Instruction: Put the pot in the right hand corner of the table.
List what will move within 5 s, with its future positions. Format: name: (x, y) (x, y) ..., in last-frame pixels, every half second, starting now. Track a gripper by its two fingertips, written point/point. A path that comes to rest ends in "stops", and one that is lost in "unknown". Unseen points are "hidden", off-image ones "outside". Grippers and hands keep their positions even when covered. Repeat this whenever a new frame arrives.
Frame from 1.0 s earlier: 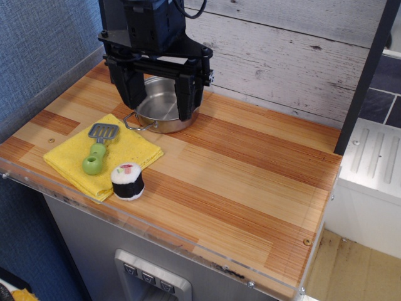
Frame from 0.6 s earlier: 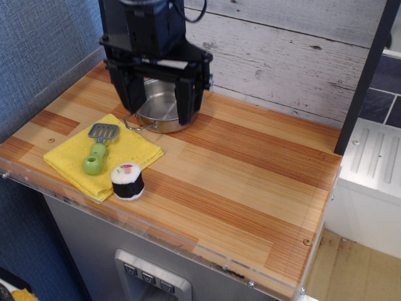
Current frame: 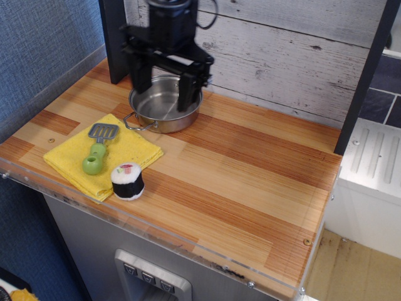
silver metal pot: (165, 103) (165, 103) (165, 103) (165, 103) (170, 99) (176, 93) (182, 87) (240, 111) (268, 130) (269, 139) (266, 142)
black robot gripper: (142, 92)/(183, 110) (160, 96)/(195, 114) (162, 111)/(192, 132) (173, 119)/(191, 136) (183, 115)/(196, 131) (193, 109)/(203, 126) (202, 103)/(211, 120) (256, 132)/(262, 151) (276, 152)/(280, 171) (276, 160)/(281, 179) (271, 161)/(281, 181)

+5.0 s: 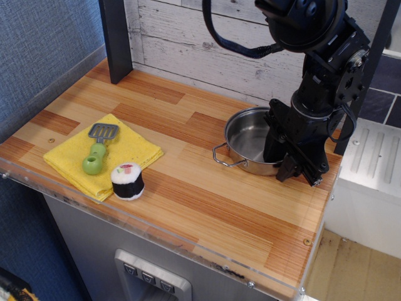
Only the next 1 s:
black robot gripper: (271, 161)/(281, 181) (260, 151)/(280, 184) (258, 114)/(282, 149)

